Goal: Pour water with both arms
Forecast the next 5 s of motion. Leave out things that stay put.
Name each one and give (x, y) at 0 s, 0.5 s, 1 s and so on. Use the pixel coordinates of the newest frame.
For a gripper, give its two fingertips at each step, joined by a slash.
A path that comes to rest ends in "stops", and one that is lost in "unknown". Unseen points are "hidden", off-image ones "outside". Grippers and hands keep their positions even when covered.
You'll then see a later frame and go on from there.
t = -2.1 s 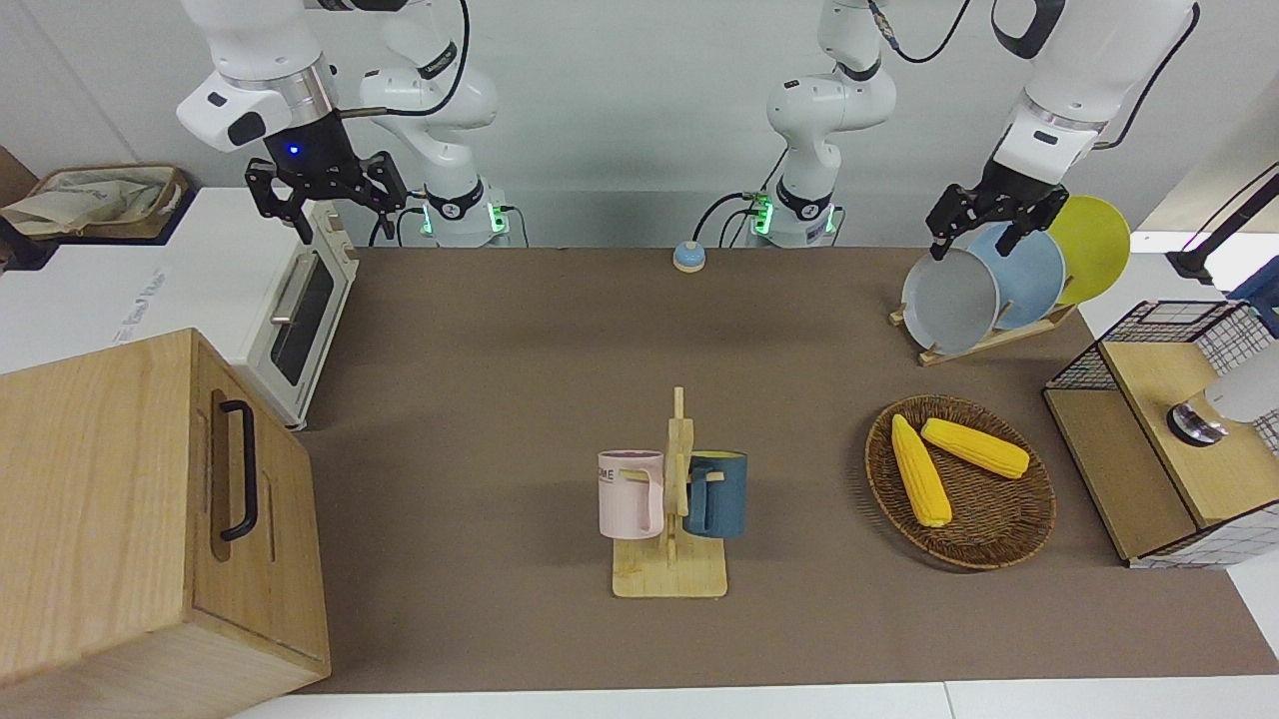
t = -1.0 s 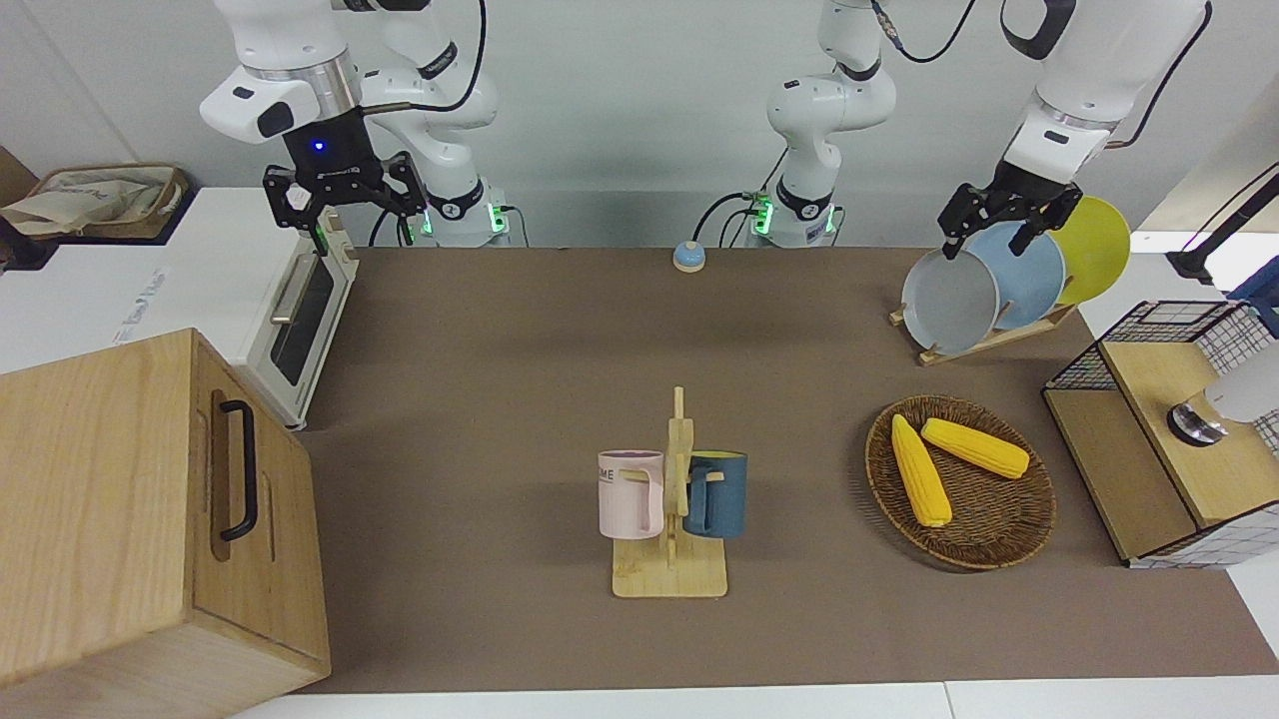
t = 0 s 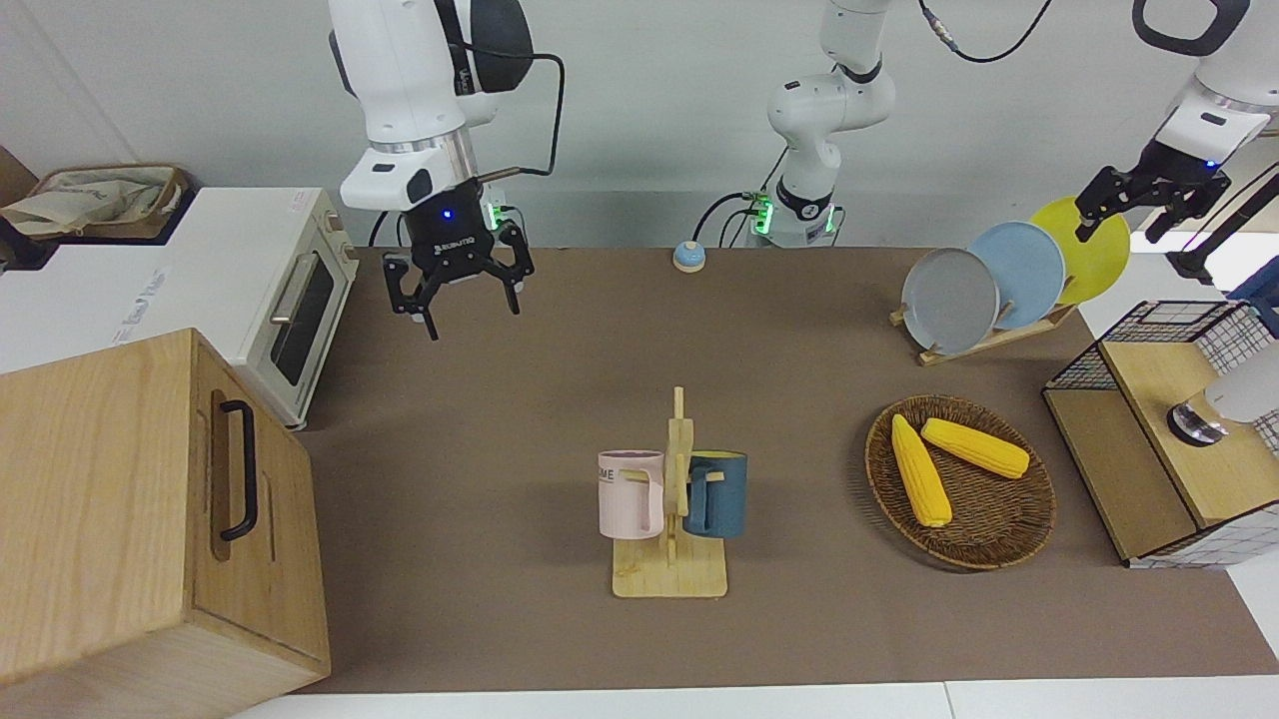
left gripper: (434, 340)/(518, 314) (495, 388)/(566, 360) (540, 407)/(600, 377) (551, 445)/(607, 413) (572, 471)/(624, 435) (572, 485)/(622, 449) (578, 490)/(621, 456) (586, 494)/(620, 461) (595, 496)/(619, 467) (605, 491)/(616, 475) (605, 489)/(616, 473)
right gripper: (1081, 242)/(1151, 240) (1134, 260)/(1206, 266) (1179, 278)/(1251, 276) (1205, 316)/(1275, 307) (1211, 350)/(1277, 334) (1214, 374)/(1277, 359) (1216, 388)/(1277, 371) (1218, 398)/(1277, 380) (1220, 407)/(1277, 387) stops

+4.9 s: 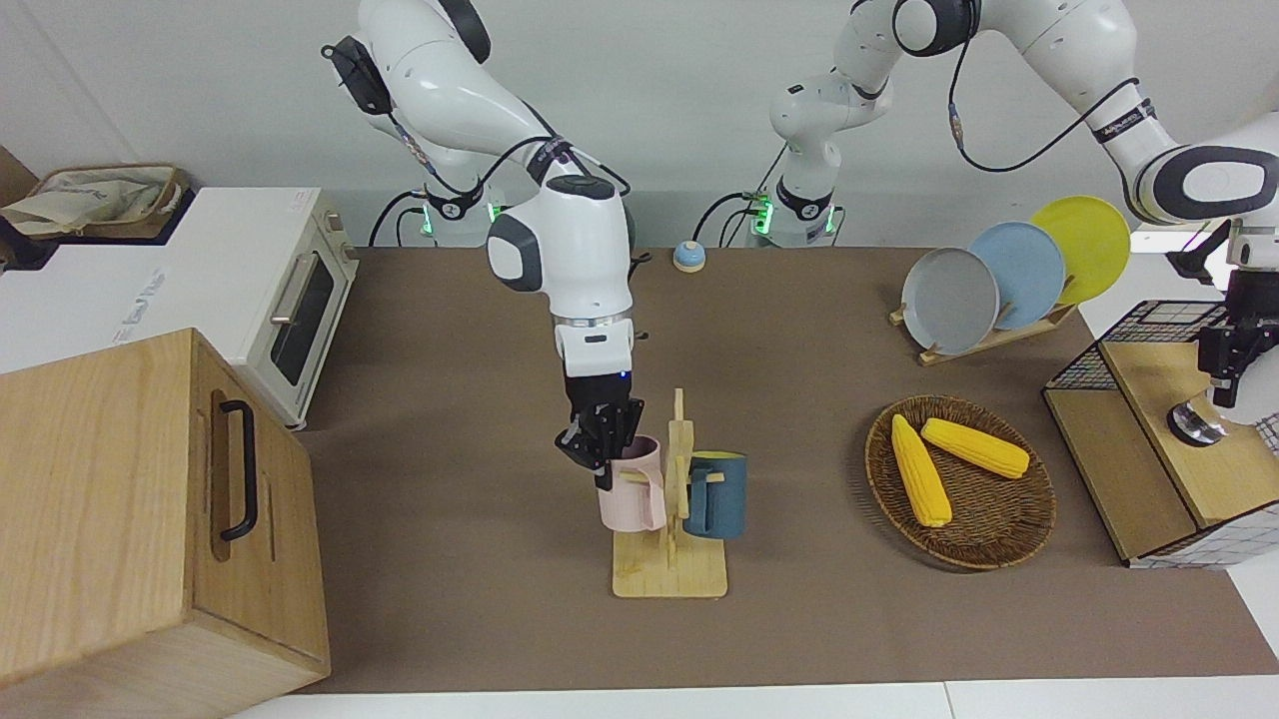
pink mug: (632, 483) (632, 482) (625, 479) (614, 474) (591, 468) (530, 461) (474, 431) (537, 368) (661, 308) (734, 282) (756, 326)
white bottle with silver cap: (1237, 395) (1247, 392) (1253, 376) (1257, 362) (1259, 357) (1259, 355) (1255, 346) (1231, 325) (1193, 308) (1106, 313) (1040, 322)
left gripper: (605, 489)/(616, 473) (605, 489)/(616, 473) (598, 488)/(608, 472) (587, 483)/(597, 467) (563, 476)/(573, 460) (502, 468)/(512, 453) (443, 439)/(454, 425) (504, 375)/(516, 363) (630, 309)/(642, 299) (706, 282)/(718, 272) (731, 326)/(741, 316)
right gripper: (1223, 407)/(1267, 387) (1238, 401)/(1276, 381) (1248, 383)/(1277, 364) (1253, 369)/(1277, 351) (1255, 365)/(1277, 347) (1255, 364)/(1277, 346) (1252, 354)/(1277, 336) (1221, 337)/(1258, 318) (1161, 328)/(1213, 307) (1071, 333)/(1121, 311) (1006, 342)/(1056, 320)

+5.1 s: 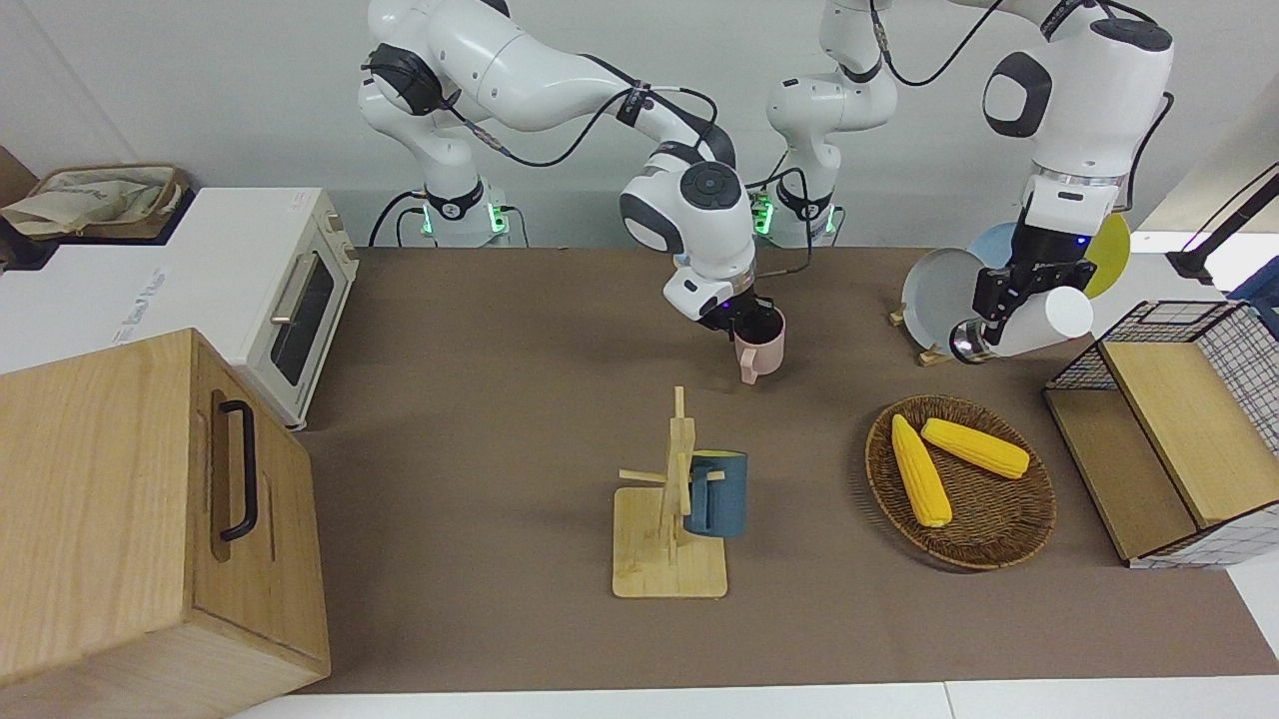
pink mug: (759, 342) (762, 365) (767, 374) stops
white bottle with silver cap: (1025, 324) (1012, 326) (1005, 328) (998, 330) (987, 332) (976, 333) (961, 328) (933, 317) (902, 305) (871, 296) (839, 297)
left gripper: (735, 342)/(745, 332) (737, 361)/(749, 352) (737, 369)/(757, 360) (728, 371)/(770, 363) (713, 369)/(779, 362) (700, 349)/(764, 347) (633, 334)/(700, 328) (525, 321)/(595, 315) (411, 309)/(484, 302) (319, 298)/(396, 290) (315, 289)/(395, 283)
right gripper: (991, 344)/(1041, 322) (978, 346)/(1028, 324) (971, 347)/(1021, 326) (964, 348)/(1014, 328) (953, 350)/(1005, 330) (940, 351)/(994, 331) (925, 345)/(981, 326) (899, 331)/(955, 315) (872, 317)/(926, 302) (843, 305)/(897, 292) (813, 304)/(867, 294)

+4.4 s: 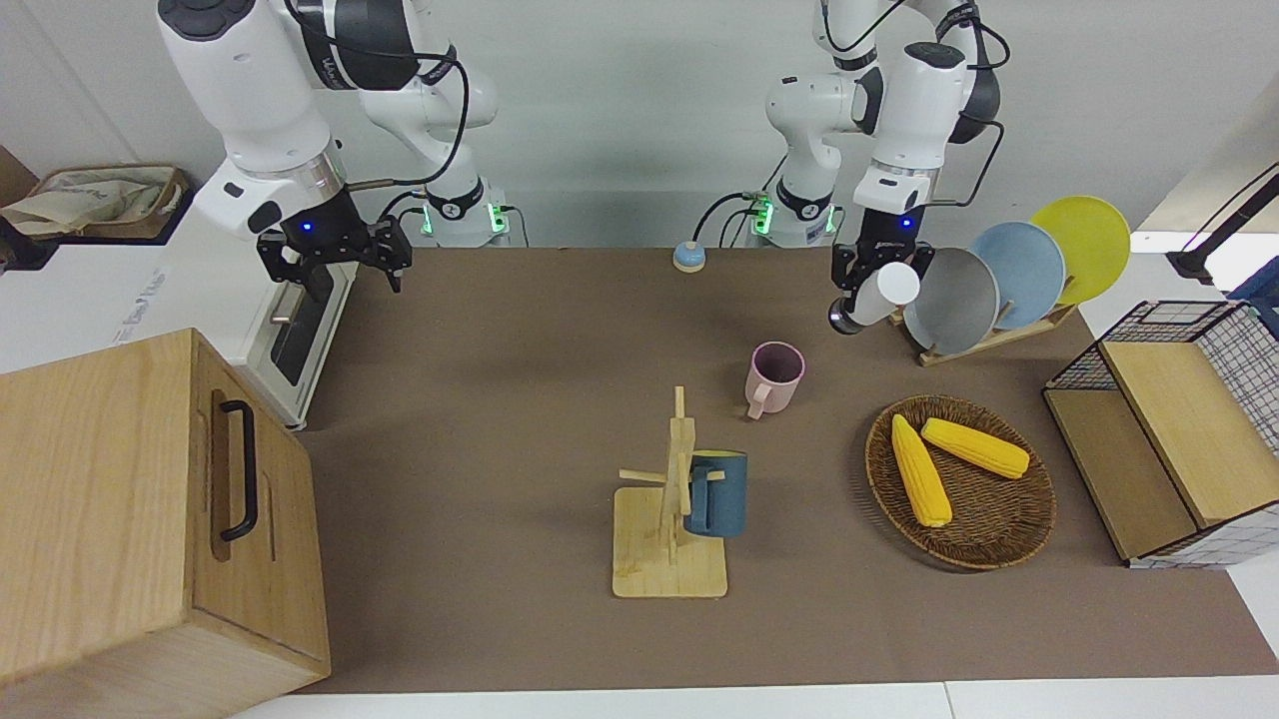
white bottle with silver cap: (877, 296) (846, 296) (814, 297) (798, 301) (796, 307) (794, 313) (792, 321) stops
right gripper: (849, 306)/(903, 292) (819, 304)/(873, 293) (789, 302)/(843, 295) (774, 305)/(828, 299) (770, 309)/(826, 303) (768, 313)/(824, 307) stops

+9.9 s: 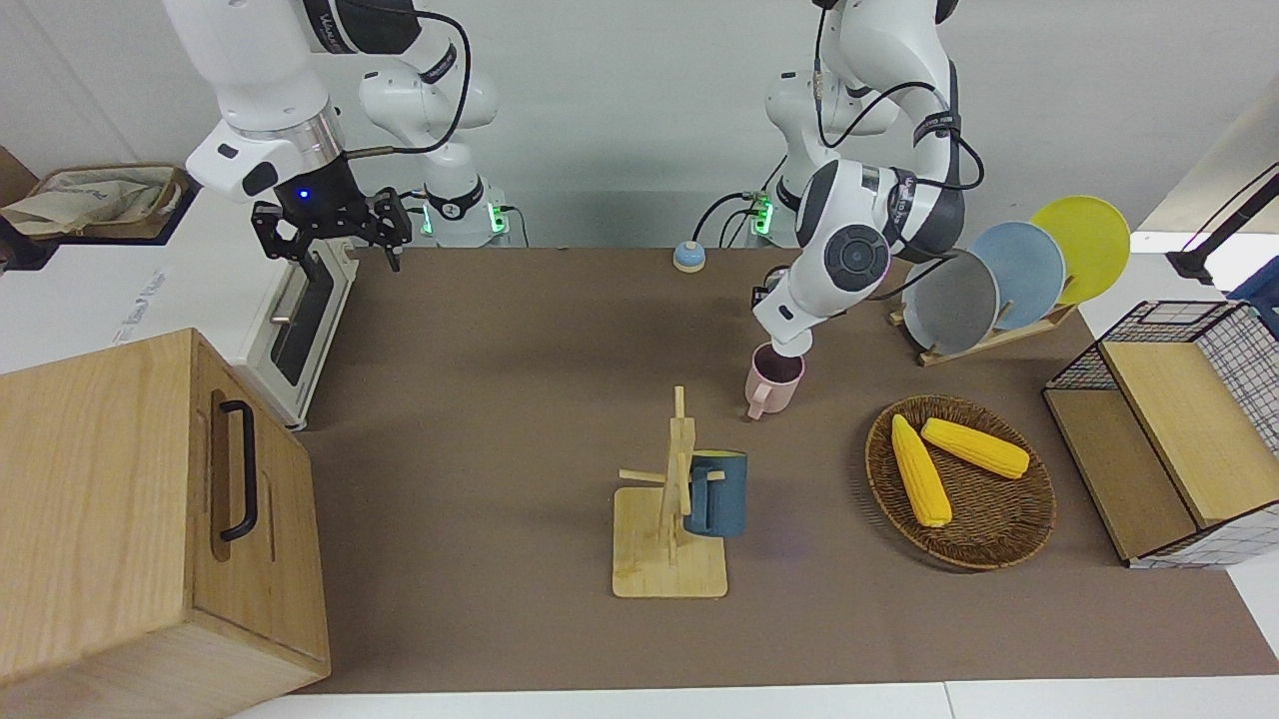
white bottle with silver cap: (789, 330) (788, 328) (787, 327) (785, 326) (785, 326) (785, 326) (787, 329) (796, 321) (832, 333) (875, 350) (964, 353)
right gripper: (765, 324)/(815, 320) (764, 322)/(814, 318) (763, 321)/(813, 317) (761, 320)/(811, 316) (761, 320)/(811, 316) (761, 320)/(812, 316) (762, 323)/(815, 319) (770, 317)/(824, 313) (805, 336)/(857, 327) (846, 360)/(897, 346) (933, 371)/(983, 351)

